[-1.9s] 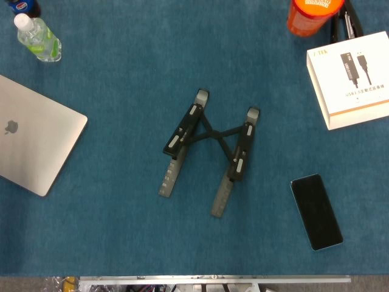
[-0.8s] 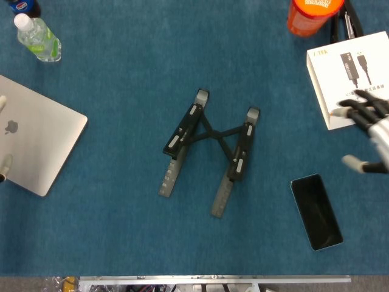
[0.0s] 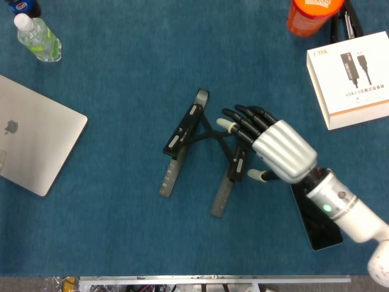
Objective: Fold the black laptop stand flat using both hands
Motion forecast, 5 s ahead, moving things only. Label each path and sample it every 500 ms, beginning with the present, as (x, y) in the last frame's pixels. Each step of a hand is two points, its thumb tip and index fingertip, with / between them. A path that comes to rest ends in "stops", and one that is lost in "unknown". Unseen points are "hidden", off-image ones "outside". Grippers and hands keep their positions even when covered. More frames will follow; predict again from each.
black folding laptop stand: (210, 147) (208, 144) (210, 140) (212, 138) (212, 138) (212, 138) (212, 138) (214, 134) (216, 130) stops
left robot hand: (3, 152)/(0, 96) (14, 152)/(13, 93) (40, 152)/(50, 106) (86, 157)/(108, 130) (119, 164)/(143, 143) (147, 171)/(171, 152) (151, 171)/(175, 152) (156, 171)/(179, 153) (160, 169)/(183, 151) (160, 161)/(180, 146) (169, 160)/(181, 150)
right robot hand: (248, 173)/(218, 121) (243, 152)/(211, 105) (248, 125)/(222, 75) (268, 105)/(247, 51) (276, 98)/(258, 41) (282, 104)/(265, 45) (266, 115)/(247, 54) (258, 109)/(238, 46) (258, 99)/(239, 35) (261, 97)/(245, 33) (261, 96)/(246, 31)

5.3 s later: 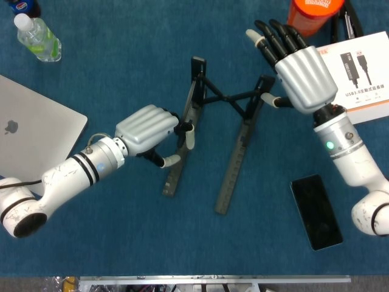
left robot hand: (180, 158)/(190, 148) (196, 157)/(206, 148) (204, 153)/(215, 145) (213, 152)/(222, 145) (202, 156)/(212, 149) (191, 155)/(201, 148) (200, 150)/(209, 143) (208, 143)/(218, 135) (209, 140)/(221, 130) (202, 140)/(215, 128) (198, 141)/(212, 129)
right robot hand: (261, 95)/(247, 31) (262, 95)/(247, 31) (267, 94)/(253, 28) (271, 92)/(256, 27) (270, 94)/(255, 28) (270, 95)/(255, 30) (270, 94)/(256, 29) (271, 93)/(257, 27) (268, 95)/(255, 30) (266, 105)/(253, 40) (265, 113)/(253, 50)

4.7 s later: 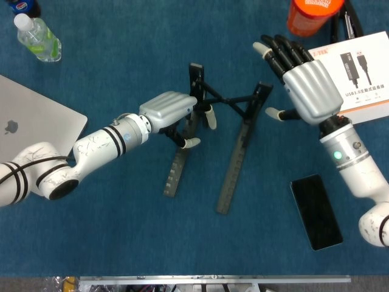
left robot hand: (200, 141)/(213, 128) (197, 141)/(210, 129) (195, 141)/(208, 129) (194, 141)/(207, 128) (188, 138)/(201, 126) (173, 129)/(186, 117) (159, 117)/(171, 103) (155, 116)/(167, 101) (154, 116)/(166, 101) (150, 113)/(162, 98) (146, 111)/(159, 96)
right robot hand: (266, 110)/(253, 44) (264, 114)/(253, 54) (260, 120)/(252, 58) (260, 136)/(252, 68) (263, 163)/(249, 87) (261, 177)/(241, 105) (253, 182)/(230, 116) (255, 174)/(235, 113) (255, 172)/(236, 110) (228, 178)/(206, 118) (207, 165)/(187, 107)

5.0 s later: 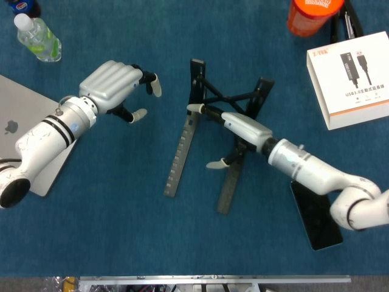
black folding laptop stand: (217, 129) (217, 129) (217, 128) (216, 128) (216, 128) (216, 128) (216, 128) (216, 128) (214, 134) (210, 147) (209, 150)
left robot hand: (146, 111)/(159, 96) (144, 112)/(156, 97) (142, 113)/(154, 98) (142, 114)/(154, 99) (136, 112)/(148, 97) (126, 104)/(138, 86) (120, 101)/(132, 81) (121, 102)/(133, 81) (115, 102)/(127, 82) (112, 103)/(124, 82) (116, 112)/(130, 90)
right robot hand: (207, 165)/(187, 107) (198, 164)/(180, 106) (193, 158)/(177, 100) (193, 156)/(178, 96) (203, 167)/(179, 99) (233, 161)/(213, 83) (272, 139)/(263, 57) (287, 131)/(283, 53) (264, 153)/(251, 81) (251, 192)/(224, 126) (256, 185)/(224, 125)

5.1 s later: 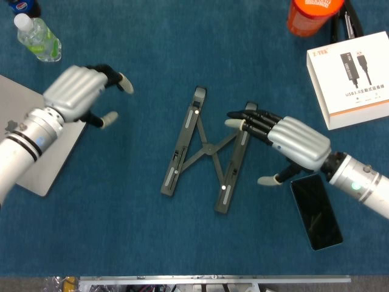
black folding laptop stand: (209, 150) (209, 150) (209, 150) (209, 150) (209, 150) (209, 150) (209, 150) (207, 149) (202, 148) (198, 145) (196, 144)
left robot hand: (117, 114)/(132, 92) (142, 131)/(173, 90) (153, 134)/(185, 99) (154, 137)/(183, 99) (156, 143)/(183, 103) (160, 147)/(186, 107) (161, 150)/(186, 109) (163, 153)/(188, 112) (164, 155)/(189, 113) (164, 155)/(189, 113) (154, 146)/(176, 101)
right robot hand: (258, 181)/(226, 122) (266, 159)/(232, 113) (274, 162)/(239, 122) (265, 161)/(229, 124) (257, 160)/(221, 124) (251, 158)/(215, 121) (246, 156)/(209, 120) (242, 155)/(205, 118) (236, 152)/(199, 115) (228, 148)/(189, 110) (226, 144)/(185, 106)

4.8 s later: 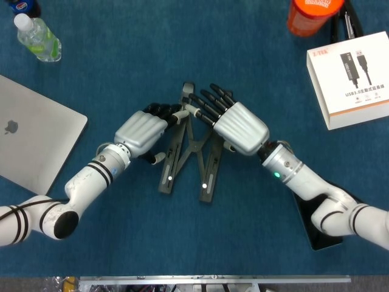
left robot hand: (165, 155)/(188, 113) (139, 133)/(158, 84) (110, 114)/(123, 60) (90, 118)/(99, 61) (80, 122)/(87, 64) (78, 121)/(83, 64) (77, 120)/(81, 62) (77, 120)/(82, 63) (79, 121)/(84, 64) (80, 122)/(86, 65) (77, 122)/(81, 64)
right robot hand: (224, 144)/(185, 106) (227, 144)/(184, 104) (230, 146)/(182, 108) (227, 156)/(175, 128) (222, 163)/(167, 141) (216, 164)/(161, 143) (212, 162)/(156, 140) (208, 161)/(153, 137) (207, 161)/(153, 137) (207, 161)/(153, 138) (209, 162)/(156, 139)

